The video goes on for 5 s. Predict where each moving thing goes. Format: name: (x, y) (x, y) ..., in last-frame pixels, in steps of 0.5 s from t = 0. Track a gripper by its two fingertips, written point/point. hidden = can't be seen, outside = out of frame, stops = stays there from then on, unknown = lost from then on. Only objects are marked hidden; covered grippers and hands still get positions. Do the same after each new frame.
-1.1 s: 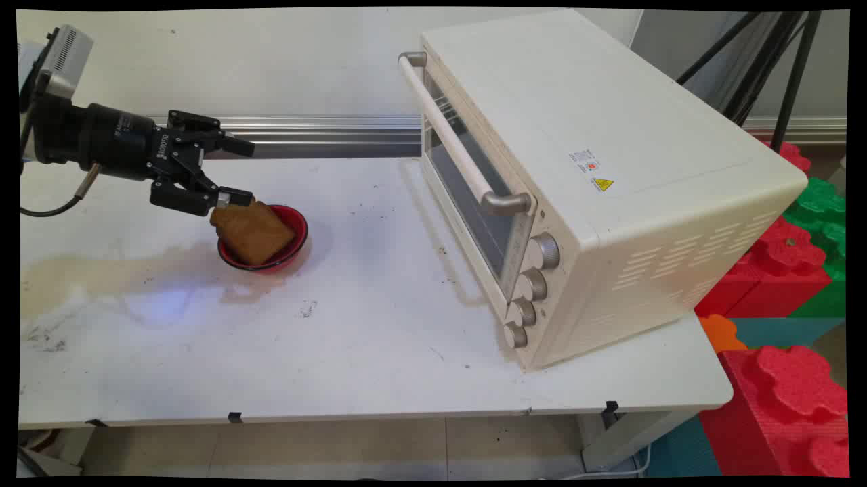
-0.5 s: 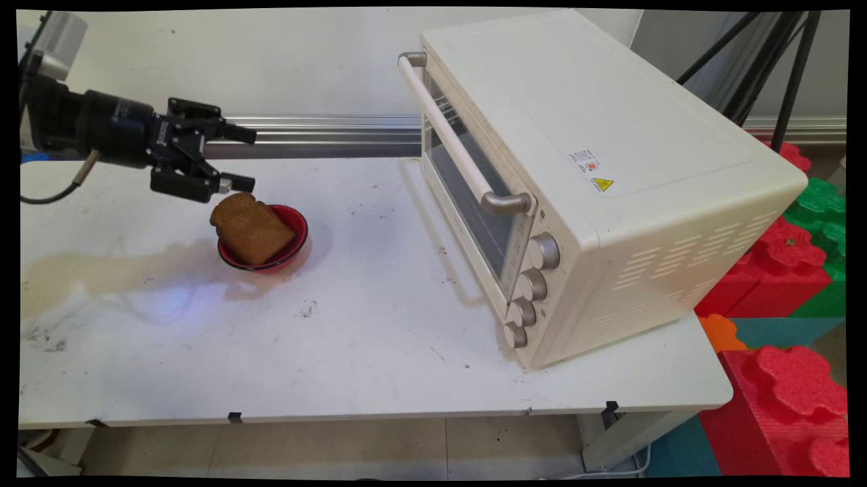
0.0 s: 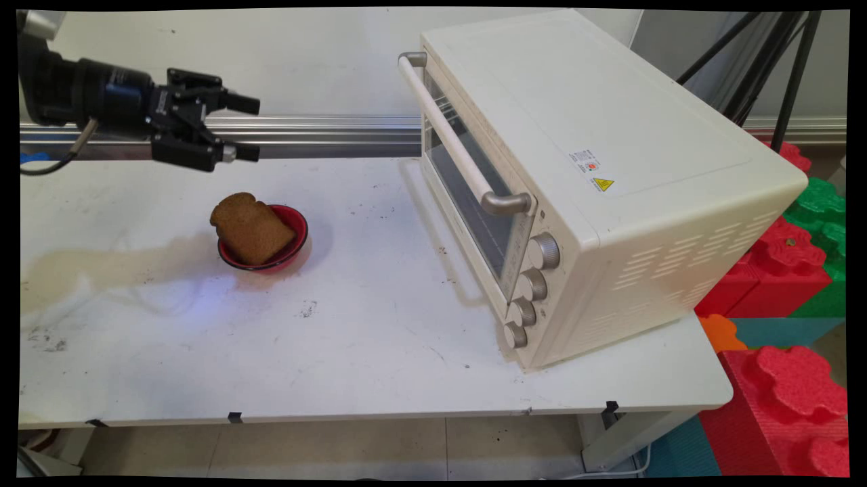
black two-finger gripper: (259, 106)/(259, 153) (277, 75)/(280, 121) (305, 47)/(313, 88) (348, 46)/(361, 84) (388, 46)/(405, 82) (409, 56)/(426, 89) (427, 70)/(436, 86) (429, 83)/(437, 85) (432, 94)/(441, 93) (431, 99)/(439, 99) (423, 109)/(431, 108)

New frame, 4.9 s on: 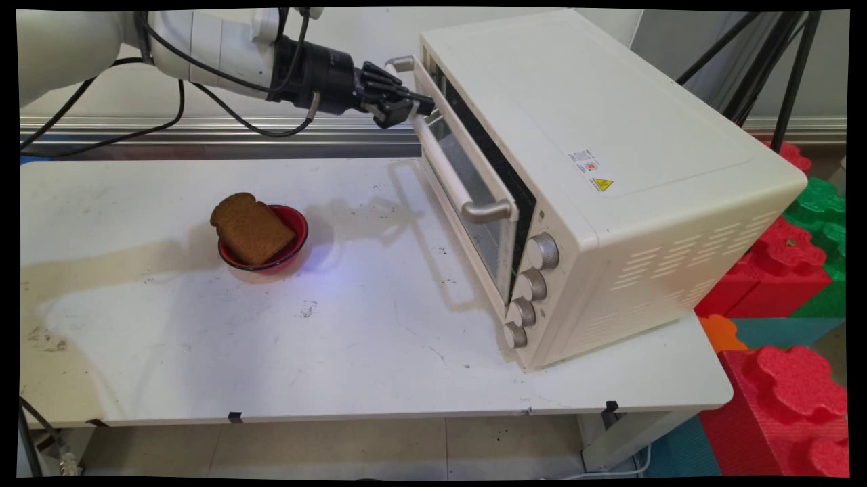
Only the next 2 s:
toaster oven glass door with handle: (459, 181) (445, 188) (430, 195) (417, 204) (404, 214)
black two-finger gripper: (425, 107)/(433, 106) (407, 121)/(415, 121) (389, 137)/(395, 137) (368, 160)/(375, 161) (347, 183)/(354, 185)

